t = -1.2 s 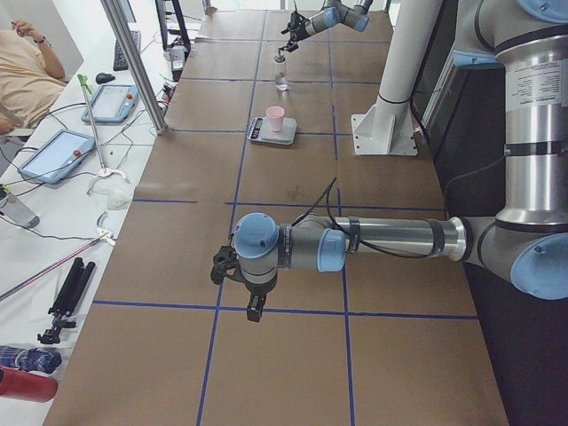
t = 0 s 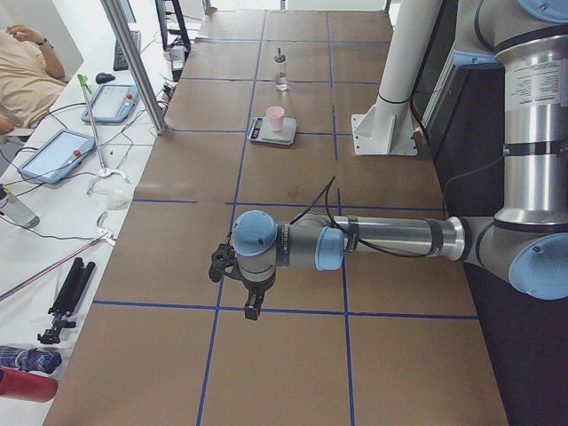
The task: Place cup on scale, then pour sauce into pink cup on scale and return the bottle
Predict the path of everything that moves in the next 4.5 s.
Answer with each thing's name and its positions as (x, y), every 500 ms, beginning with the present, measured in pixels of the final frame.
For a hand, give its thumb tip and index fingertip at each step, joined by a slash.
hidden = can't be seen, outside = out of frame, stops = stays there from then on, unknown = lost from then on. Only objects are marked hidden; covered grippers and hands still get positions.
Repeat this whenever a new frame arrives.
person's hand: (13, 35)/(7, 29) (12, 35)/(5, 28) (10, 30)/(7, 22) stops

